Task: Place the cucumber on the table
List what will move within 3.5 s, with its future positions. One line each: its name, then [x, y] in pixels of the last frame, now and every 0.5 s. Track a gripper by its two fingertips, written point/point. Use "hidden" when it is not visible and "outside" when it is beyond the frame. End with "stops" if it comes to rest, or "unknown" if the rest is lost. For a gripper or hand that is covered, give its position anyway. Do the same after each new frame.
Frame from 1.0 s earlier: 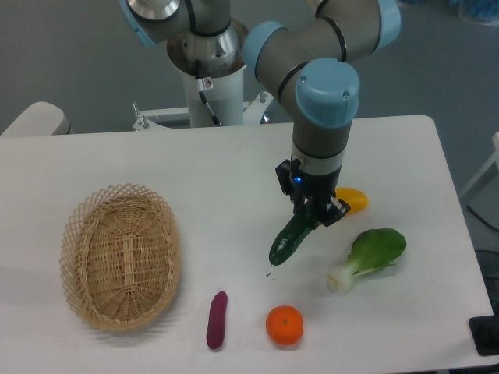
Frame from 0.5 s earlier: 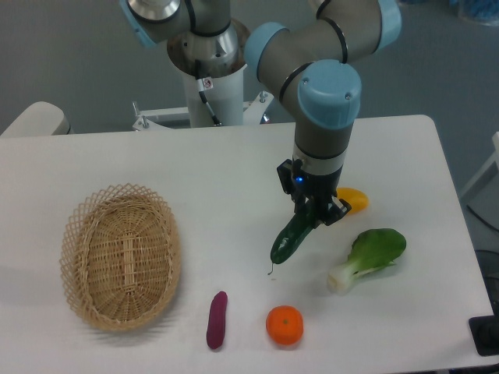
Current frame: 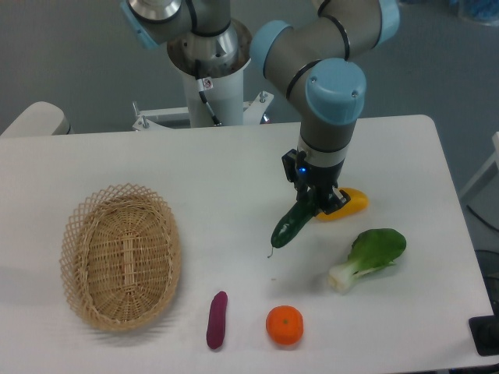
green cucumber: [300, 214] [287, 216] [272, 232] [266, 239] [265, 239] [262, 243] [260, 247] [260, 249]
gripper: [314, 209]/[307, 202] [298, 209]/[292, 203] [279, 230]/[273, 223] [277, 236]/[272, 229] [275, 234]/[270, 227] [271, 240]/[266, 233] [280, 254]/[259, 222] [288, 264]/[263, 231]

